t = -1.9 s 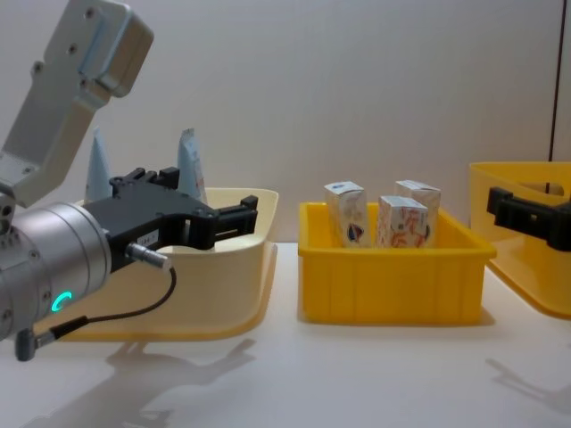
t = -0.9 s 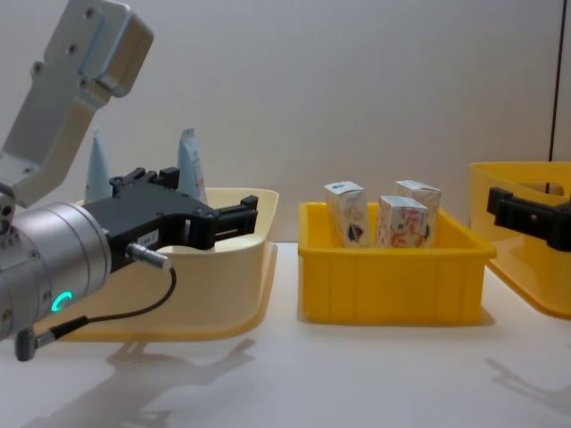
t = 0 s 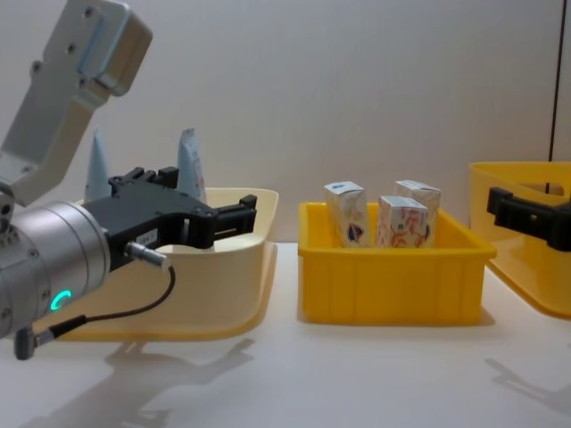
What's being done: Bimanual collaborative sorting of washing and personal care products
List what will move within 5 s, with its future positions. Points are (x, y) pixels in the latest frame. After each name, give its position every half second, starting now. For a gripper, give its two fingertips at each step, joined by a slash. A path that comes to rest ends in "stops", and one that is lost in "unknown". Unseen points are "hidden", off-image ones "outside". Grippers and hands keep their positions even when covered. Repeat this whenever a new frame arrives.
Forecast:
blue and white cleanser tube: (193, 205) (193, 205) (193, 205) (193, 205) (188, 205) (186, 202) (201, 174) (236, 125) (290, 96) (346, 102) (402, 108)
left gripper: (170, 179)/(250, 211) (147, 169)/(227, 191) (147, 176)/(222, 190) (150, 185)/(220, 194) (163, 193)/(211, 199) (176, 193)/(204, 196) (193, 162)/(216, 164) (232, 109)/(254, 108) (291, 80)/(310, 77) (351, 84)/(368, 81) (410, 88)/(426, 85)

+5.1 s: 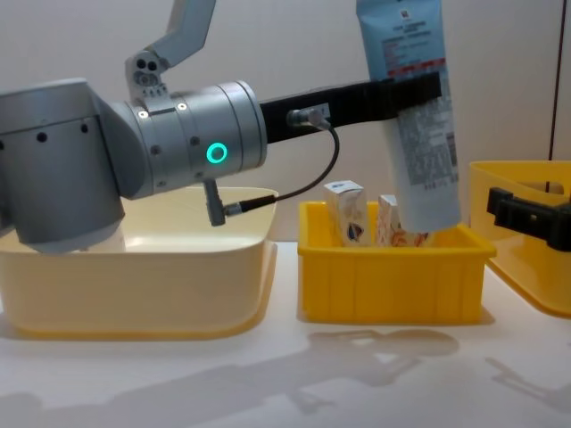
blue and white cleanser tube: (413, 109) (415, 114) (415, 115) (414, 115) (414, 115) (415, 115) (415, 115) (415, 115) (416, 116) (427, 114) (464, 103)
left gripper: (422, 88)/(437, 86) (424, 92)/(439, 90) (425, 93)/(440, 91) (425, 94)/(440, 91) (425, 94)/(440, 92) (425, 94)/(440, 92) (425, 94)/(440, 92) (425, 94)/(440, 92) (425, 94)/(440, 92) (420, 93)/(443, 92) (404, 92)/(457, 90)
right gripper: (495, 202)/(569, 183) (492, 207)/(569, 189) (469, 206)/(551, 182) (452, 196)/(532, 169) (441, 189)/(519, 161) (429, 191)/(504, 162) (410, 198)/(485, 168) (386, 206)/(462, 177) (374, 207)/(443, 182) (382, 202)/(447, 179) (421, 186)/(487, 166)

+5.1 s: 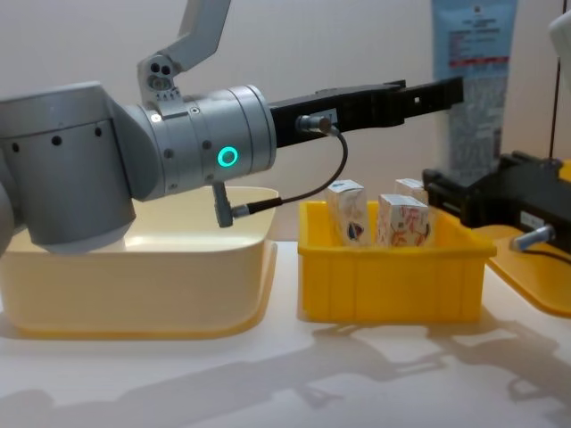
blue and white cleanser tube: (471, 101) (541, 44) hidden hidden (569, 96) hidden hidden hidden hidden hidden hidden
left gripper: (401, 92)/(459, 90) (395, 93)/(465, 90) (393, 93)/(466, 90) (393, 93)/(466, 90) (393, 93)/(466, 90) (393, 93)/(466, 90) (393, 93)/(466, 90) (393, 93)/(466, 90) (393, 93)/(466, 90) (380, 103)/(452, 103) (357, 119)/(430, 123)
right gripper: (429, 183)/(495, 163) (501, 127)/(558, 110) (558, 103)/(569, 90) (569, 121)/(569, 108) (569, 153)/(569, 138) (567, 172)/(569, 155) (565, 180)/(569, 161) (566, 162)/(569, 143) (568, 129)/(569, 113) (567, 111)/(569, 97) (564, 105)/(569, 92)

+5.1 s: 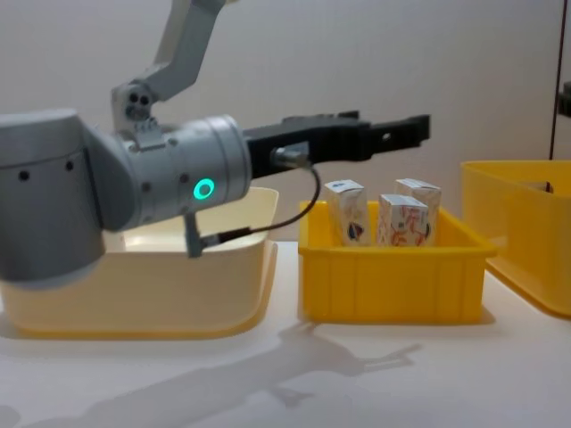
white soap box with orange pattern: (401, 238) (401, 238) (401, 238) (401, 238) (401, 238) (401, 238) (401, 238) (401, 238) (401, 233) (400, 220) (399, 207)
left gripper: (352, 122)/(426, 128) (285, 158)/(358, 175) (216, 175)/(291, 203) (196, 177)/(273, 207) (175, 179)/(254, 211) stops
right gripper: (563, 104)/(569, 91) (540, 144)/(569, 129) (502, 191)/(569, 174) (495, 197)/(569, 181) (488, 203)/(569, 188) (452, 201)/(534, 187) (408, 201)/(486, 187) (378, 211)/(453, 200) (366, 218)/(435, 209) (372, 205)/(432, 198) (378, 192)/(429, 188)

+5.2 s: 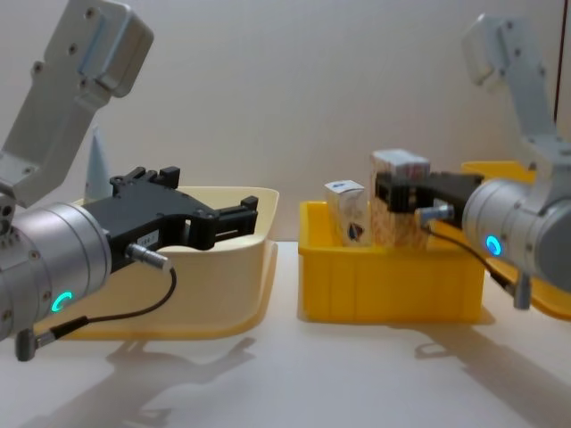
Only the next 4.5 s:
white soap box with orange pattern: (399, 202) (471, 114) (543, 27) hidden hidden hidden hidden hidden hidden hidden
right gripper: (381, 186)/(427, 184) (459, 93)/(499, 92) (537, 0)/(569, 0) outside outside outside outside outside outside outside

